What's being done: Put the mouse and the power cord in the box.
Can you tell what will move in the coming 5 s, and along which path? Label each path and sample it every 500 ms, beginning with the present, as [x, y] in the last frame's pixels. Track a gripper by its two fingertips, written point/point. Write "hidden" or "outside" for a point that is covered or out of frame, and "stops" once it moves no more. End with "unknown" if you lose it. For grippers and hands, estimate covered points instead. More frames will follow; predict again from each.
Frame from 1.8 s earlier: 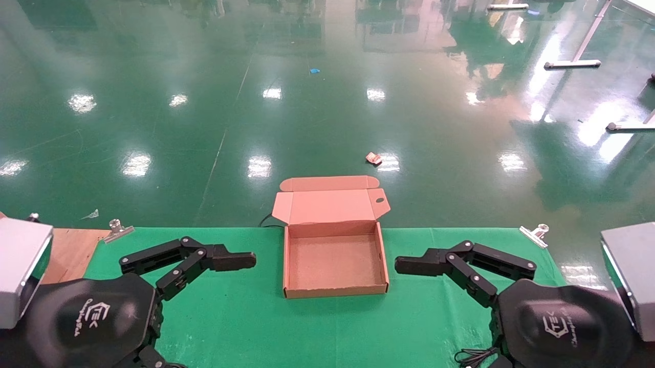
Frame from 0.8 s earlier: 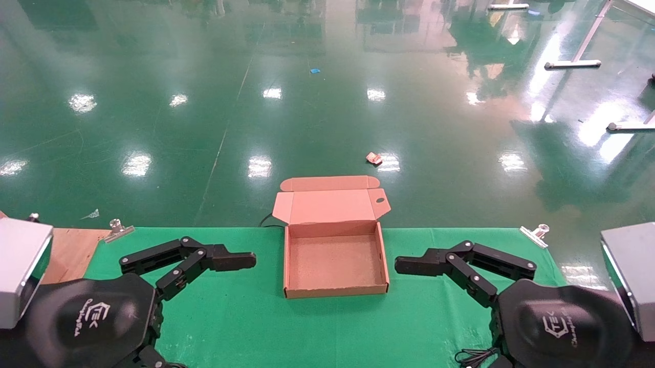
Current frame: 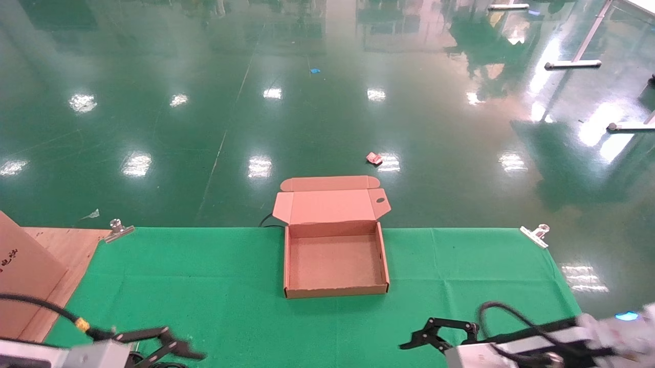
black bundled power cord: [149, 366] [149, 366] [149, 366] [149, 366] [149, 366] [149, 366] [149, 366] [154, 349] [160, 328] [194, 272] [251, 191]
black wired mouse: [553, 363] [553, 363] [553, 363] [553, 363] [553, 363] [553, 363] [553, 363] [534, 349] [510, 331] [462, 282] [402, 215]
robot's left gripper: outside/[185, 364] outside/[134, 353] outside/[168, 333] outside/[168, 341] outside/[169, 347] outside/[167, 352] outside/[166, 361] outside [151, 360]/[157, 350] [181, 275]/[186, 265] [240, 196]/[244, 187]
robot's right gripper: outside/[414, 361] outside/[470, 345] outside/[482, 343] outside/[477, 342] outside/[481, 341] outside/[480, 343] outside/[485, 353] outside/[488, 364] [486, 348]/[484, 344] [453, 262]/[452, 259] [399, 199]/[398, 196]

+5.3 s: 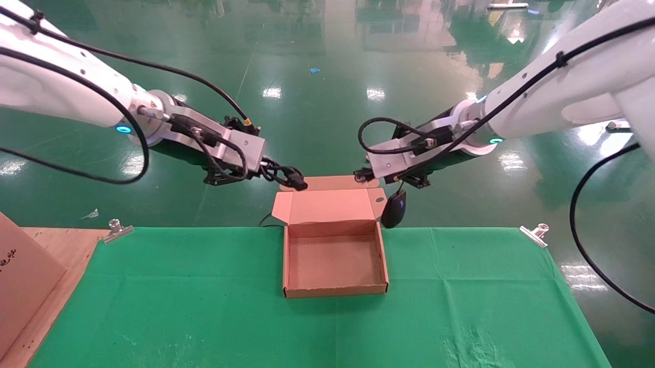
black bundled power cord: [266, 170] [286, 204] [304, 182] [318, 223] [325, 241] [329, 252] [335, 268] stops
black wired mouse: [389, 201] [397, 195] [407, 229] [416, 224] [409, 239] [403, 237] [381, 229] [353, 220] [339, 243] [350, 243] [353, 244]
robot's left gripper: [254, 179]/[257, 171] [271, 195]/[274, 187] [288, 185]/[289, 177] [308, 226]/[309, 218] [315, 242]/[316, 234] [317, 246]/[317, 233] [282, 238]/[284, 213] [214, 247]/[214, 210] [183, 248]/[182, 208] stops
robot's right gripper: [389, 182]/[389, 179] [398, 177]/[397, 174] [406, 199]/[405, 196] [409, 208]/[408, 205] [409, 216]/[408, 213] [400, 220]/[398, 217] [374, 212]/[373, 209] [339, 197]/[338, 194] [332, 228]/[331, 226] [337, 236]/[336, 233] [339, 238]/[335, 229]

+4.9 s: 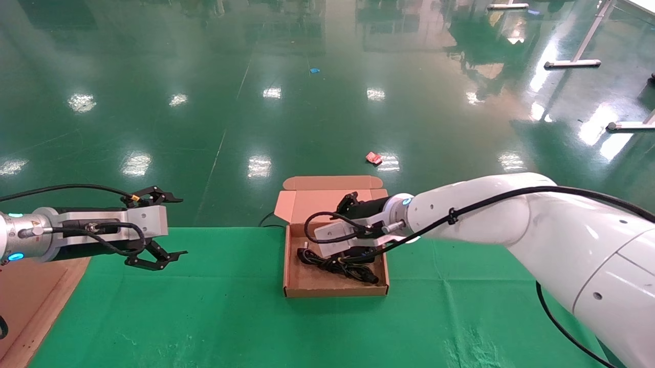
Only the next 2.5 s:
robot's left gripper: [180, 248]/[179, 208] [181, 248]/[180, 208] [212, 259]/[207, 217] [245, 271]/[236, 224] [261, 289]/[251, 233] [253, 335]/[250, 256]
robot's right gripper: [338, 237]/[336, 230] [342, 244]/[334, 224] [333, 281]/[329, 246] [320, 311]/[326, 265] [327, 321]/[340, 267] [370, 352]/[378, 275]

